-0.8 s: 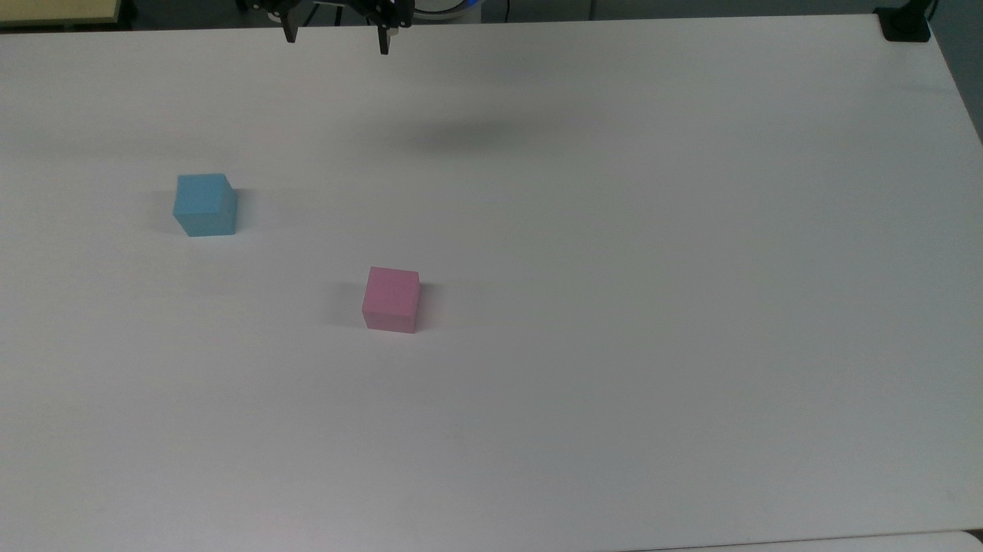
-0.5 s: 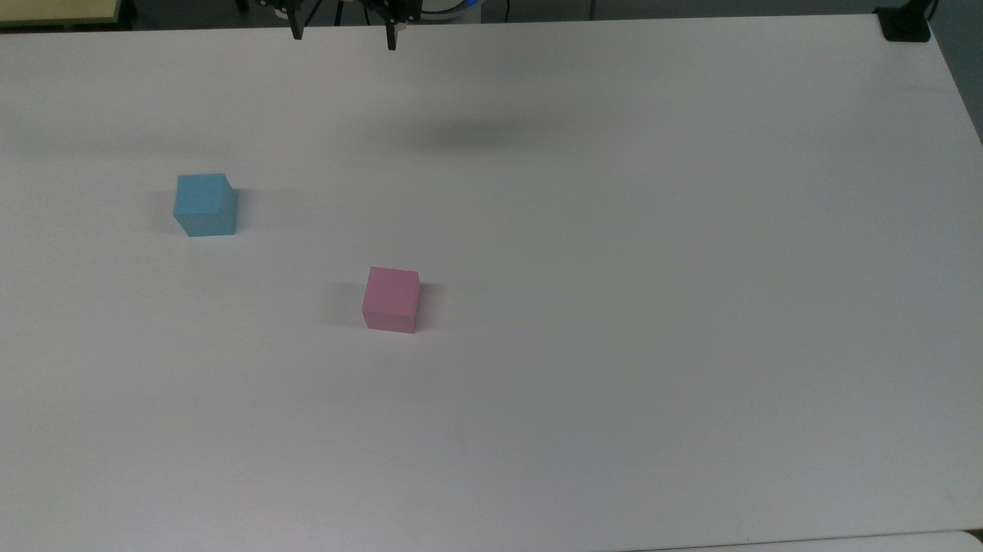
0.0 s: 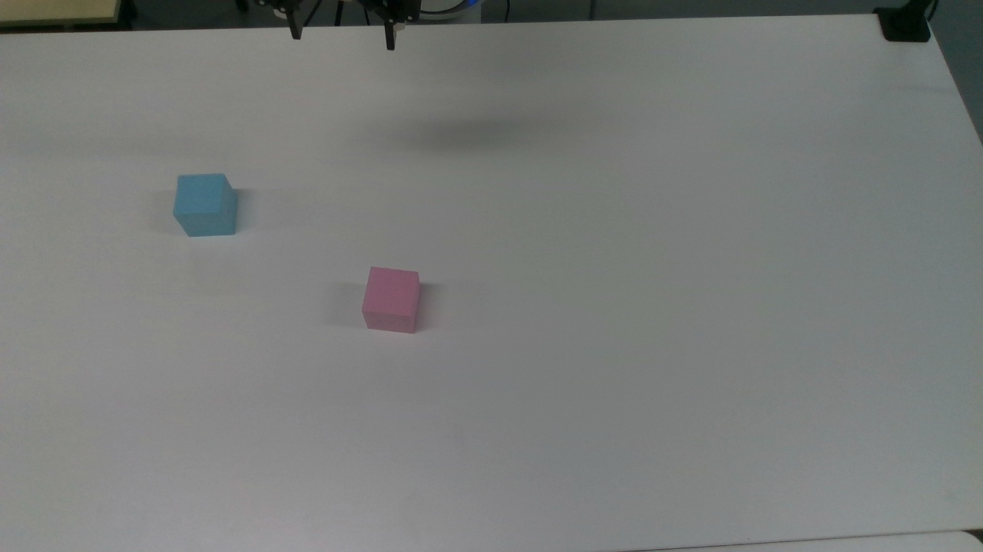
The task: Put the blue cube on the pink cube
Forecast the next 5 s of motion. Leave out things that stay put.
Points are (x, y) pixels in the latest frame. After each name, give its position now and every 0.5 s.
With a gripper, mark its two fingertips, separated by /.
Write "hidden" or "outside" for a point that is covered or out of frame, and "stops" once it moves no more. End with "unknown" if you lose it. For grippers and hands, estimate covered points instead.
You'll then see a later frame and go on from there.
blue cube: (206, 204) (206, 204) (206, 204) (206, 204) (204, 204) (213, 190) (299, 201) (365, 241) (379, 263) (386, 273) (386, 278)
gripper: (302, 35)/(387, 45) (287, 38)/(372, 49) (209, 128)/(286, 144) (144, 165)/(217, 173) (169, 204)/(238, 208) (181, 196)/(224, 200) (275, 198)/(322, 202) (356, 248)/(401, 252) (355, 262)/(400, 267) (362, 276)/(407, 282) (347, 272)/(419, 283)

